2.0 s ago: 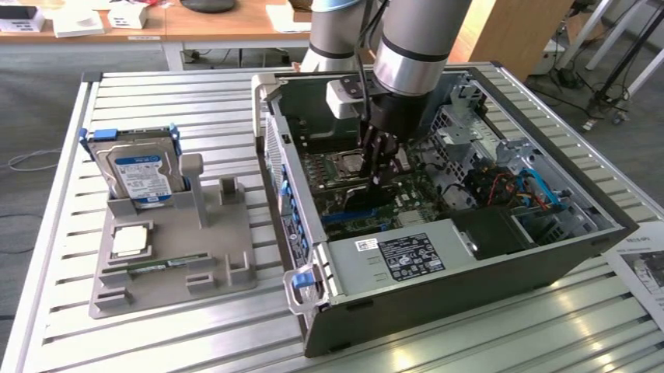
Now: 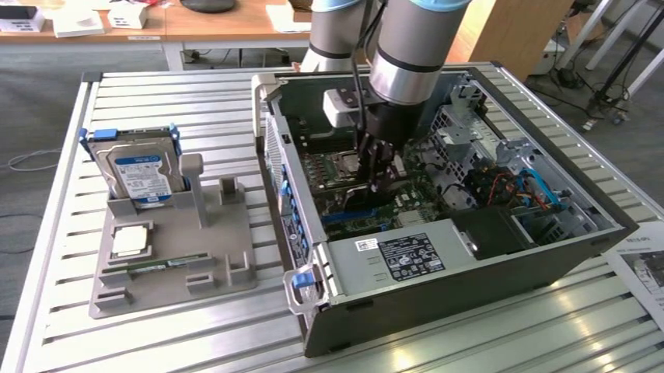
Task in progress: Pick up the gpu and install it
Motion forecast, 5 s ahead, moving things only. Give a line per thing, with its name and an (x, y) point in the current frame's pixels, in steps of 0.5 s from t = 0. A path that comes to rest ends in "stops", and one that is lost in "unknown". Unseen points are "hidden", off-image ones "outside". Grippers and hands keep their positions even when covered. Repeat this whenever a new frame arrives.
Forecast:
black graphics card: (359, 199) (359, 199) (359, 199) (359, 199) (359, 198) (359, 195) (360, 189) stops

